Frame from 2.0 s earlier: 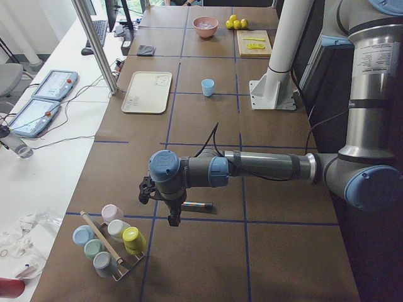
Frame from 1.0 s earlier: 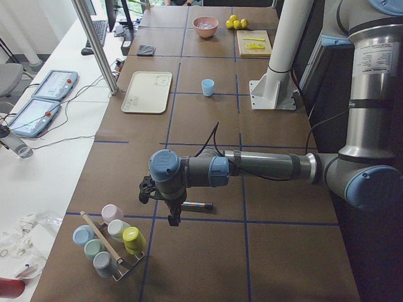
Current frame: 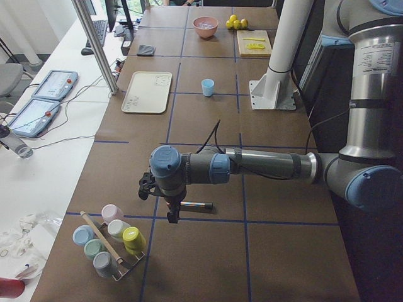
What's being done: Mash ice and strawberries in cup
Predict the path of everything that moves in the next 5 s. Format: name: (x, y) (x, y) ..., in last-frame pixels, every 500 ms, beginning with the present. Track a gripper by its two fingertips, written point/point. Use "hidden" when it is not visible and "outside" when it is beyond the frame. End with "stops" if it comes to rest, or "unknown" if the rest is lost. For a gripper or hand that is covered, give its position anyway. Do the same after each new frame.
robot's right gripper: (198, 8)/(197, 4) (199, 12)/(197, 8) (199, 17)/(197, 14) (200, 21)/(197, 17) (201, 24)/(199, 21) (202, 25)/(200, 22) stops

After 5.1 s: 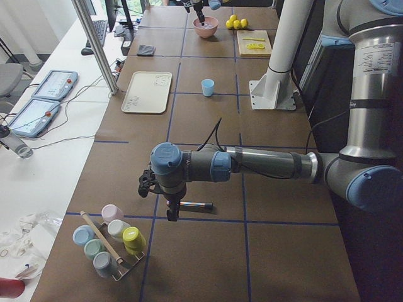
clear ice cube: (203, 26) (203, 26) (203, 26) (201, 22) (198, 23) (196, 28) (193, 33) (198, 46) (209, 66) (209, 74) (208, 77)
robot's right gripper: (204, 27)/(202, 24) (205, 27)/(203, 24) (204, 27)/(203, 25) (203, 25)/(202, 24) (199, 16)/(199, 15) (195, 14)/(194, 12) (191, 26)/(191, 24) (199, 51)/(199, 49) (210, 68)/(211, 66) (210, 75)/(210, 73) (209, 79)/(209, 77)

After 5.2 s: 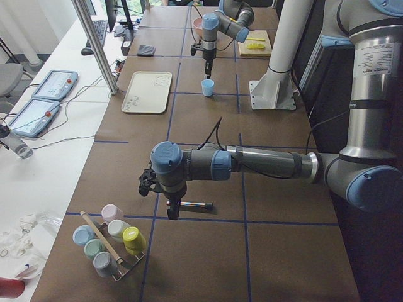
robot's right gripper: (209, 80)/(209, 78) (210, 81)/(211, 79) (210, 81)/(211, 79) (210, 82)/(211, 78) (205, 77)/(207, 71) (196, 55)/(198, 48) (196, 33)/(197, 26) (201, 20)/(198, 14) (205, 18)/(199, 13) (205, 22)/(198, 18) (206, 25)/(199, 21)

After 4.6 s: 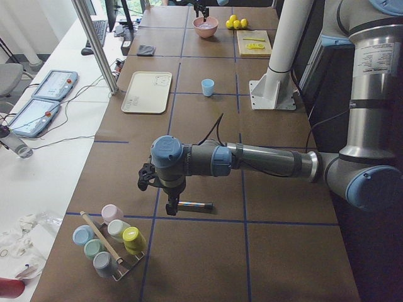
robot's right gripper: (205, 23)/(198, 19) (206, 25)/(200, 21) (209, 28)/(203, 25) (210, 28)/(204, 26) (210, 30)/(204, 27) stops

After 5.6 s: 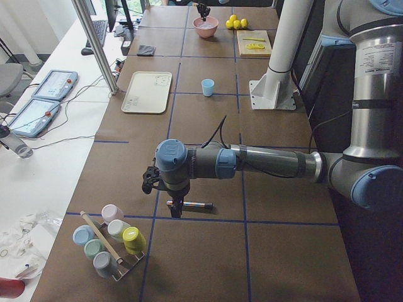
clear ice cube: (205, 21) (198, 27) (196, 36) (201, 56) (207, 76) hidden hidden hidden hidden hidden hidden
robot's left gripper: (179, 213)/(184, 190) (179, 213)/(184, 190) (179, 213)/(184, 191) (179, 214)/(184, 191) (180, 215)/(184, 192) (180, 214)/(184, 191) (180, 214)/(184, 191) (179, 214)/(184, 191) (179, 213)/(184, 190) (177, 208)/(182, 186) (173, 199)/(180, 178)
robot's right gripper: (205, 23)/(203, 22) (196, 22)/(195, 21) (197, 42)/(196, 40) (208, 66)/(208, 64) (209, 80)/(209, 78) (208, 83)/(208, 81) (208, 84)/(208, 81) (208, 83)/(207, 75) (202, 59)/(202, 51) (198, 32)/(199, 25) (199, 20)/(199, 13)

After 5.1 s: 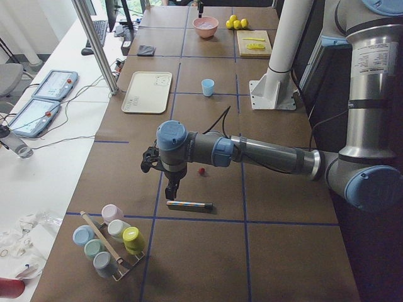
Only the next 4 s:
robot's left gripper: (173, 197)/(181, 176) (175, 181)/(181, 162) (179, 176)/(183, 158) stops
robot's right gripper: (200, 19)/(199, 12) (205, 19)/(203, 13) (207, 23)/(206, 17) (208, 24)/(206, 19) (208, 26)/(206, 22) (208, 27)/(206, 23) stops

